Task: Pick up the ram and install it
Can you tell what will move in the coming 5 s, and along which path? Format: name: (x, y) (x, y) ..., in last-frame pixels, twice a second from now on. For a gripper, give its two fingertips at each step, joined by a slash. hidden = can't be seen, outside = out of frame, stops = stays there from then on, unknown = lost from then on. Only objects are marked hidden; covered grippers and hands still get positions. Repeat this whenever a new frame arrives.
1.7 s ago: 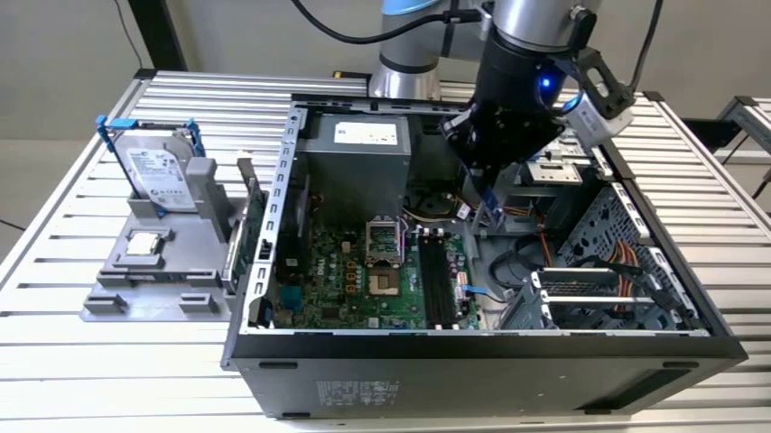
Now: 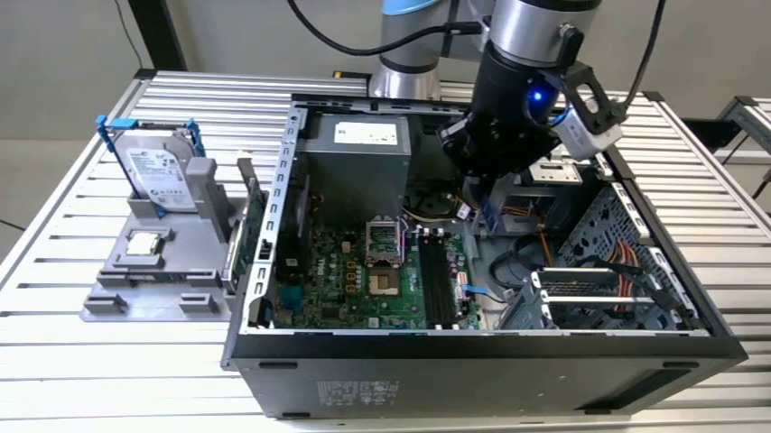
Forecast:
blue RAM stick: (477, 191) (476, 193) (475, 195) (474, 196) (473, 199) (473, 205) (473, 210) (473, 216) (473, 220) (471, 223) (469, 227)
gripper: (479, 195)/(479, 195) (479, 197)/(479, 197) (478, 200)/(478, 200) (478, 201)/(478, 201) (478, 203)/(478, 203) (478, 208)/(478, 208) (478, 213)/(478, 213) (477, 218)/(477, 218) (475, 222)/(475, 222) (473, 225)/(473, 225) (471, 228)/(471, 228)

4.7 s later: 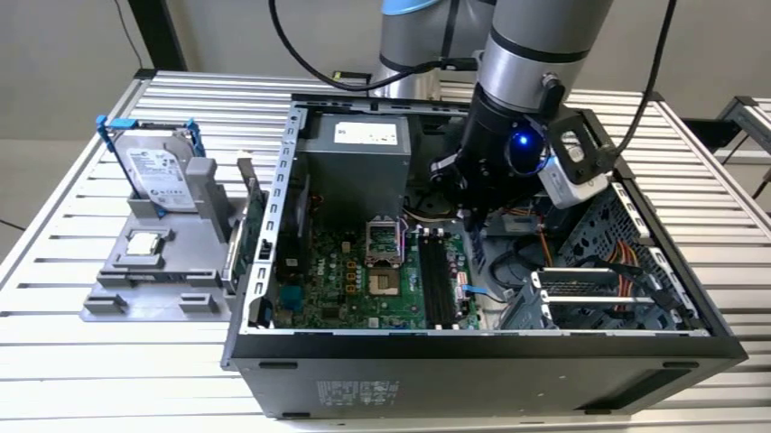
blue RAM stick: (470, 225) (468, 228) (466, 232) (465, 236) (465, 239) (464, 241) (462, 244) (462, 247) stops
gripper: (472, 226)/(472, 226) (470, 230)/(470, 230) (468, 233)/(468, 233) (467, 237)/(467, 237) (465, 239)/(465, 239) (465, 242)/(465, 242) (464, 245)/(464, 245) (462, 247)/(462, 247) stops

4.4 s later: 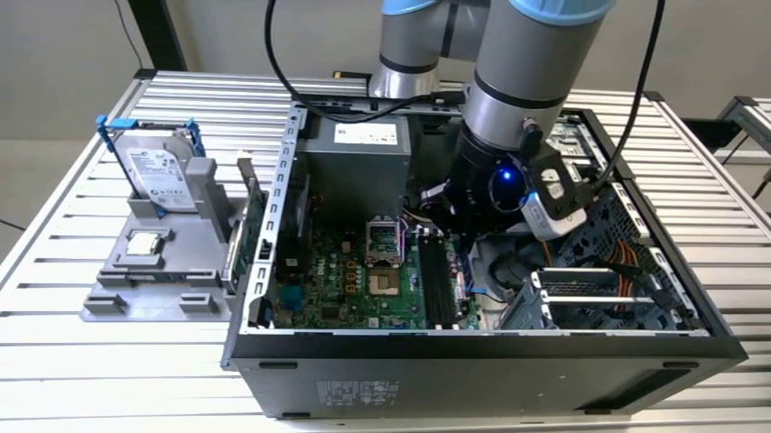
blue RAM stick: (461, 249) (460, 251) (460, 254) (459, 257) (458, 260) (457, 263) (456, 265) (455, 267) stops
gripper: (462, 249)/(462, 249) (462, 251)/(462, 251) (461, 253)/(461, 253) (460, 257)/(460, 257) (460, 259)/(460, 259) (459, 262)/(459, 262) (458, 264)/(458, 264) (457, 266)/(457, 266) stops

